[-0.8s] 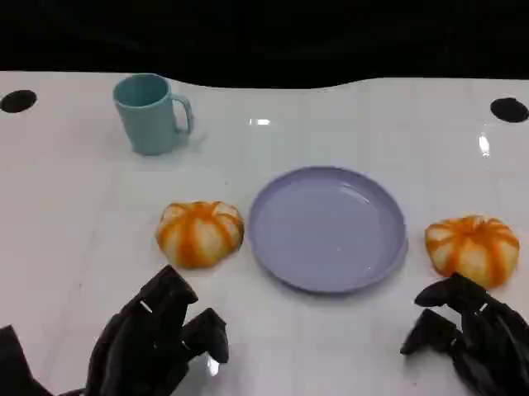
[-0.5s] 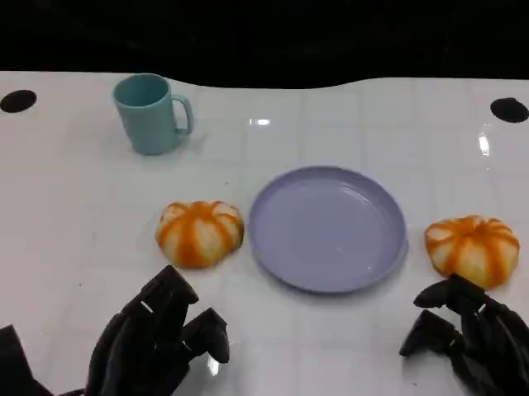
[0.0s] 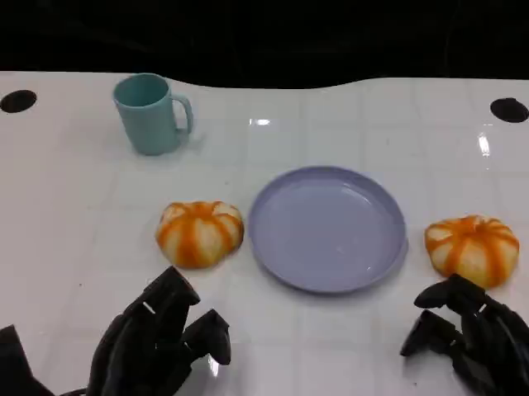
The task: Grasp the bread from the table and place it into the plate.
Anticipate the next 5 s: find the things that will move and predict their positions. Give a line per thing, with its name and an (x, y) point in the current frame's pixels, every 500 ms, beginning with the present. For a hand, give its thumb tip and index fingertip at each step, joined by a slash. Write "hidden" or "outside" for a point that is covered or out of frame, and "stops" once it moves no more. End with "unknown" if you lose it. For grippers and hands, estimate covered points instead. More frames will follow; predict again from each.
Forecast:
orange-striped round bread: (200, 234) (200, 234) (200, 234) (200, 234) (200, 234) (201, 233) (202, 233) (215, 200) (230, 159) (276, 144) (337, 173)
left black robot hand: (226, 362)/(198, 301) (226, 315)/(213, 269) (214, 299)/(219, 235) (202, 282)/(226, 202) (194, 268)/(231, 177) (203, 264)/(232, 189) (212, 259)/(234, 200) (225, 227)/(242, 174) (241, 188)/(252, 138) (282, 176)/(296, 129) (335, 207)/(360, 164)

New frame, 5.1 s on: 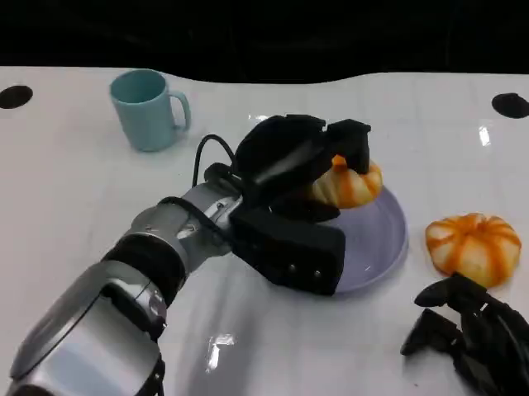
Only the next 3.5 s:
orange-striped round bread: (341, 180) (340, 215) (341, 252) (336, 250) stops
left black robot hand: (337, 214)/(363, 172) (331, 239)/(368, 200) (327, 226)/(358, 163) (331, 205)/(355, 141) (311, 153)/(343, 87) (285, 211)/(279, 150) (251, 289)/(224, 227) (238, 340)/(209, 274)

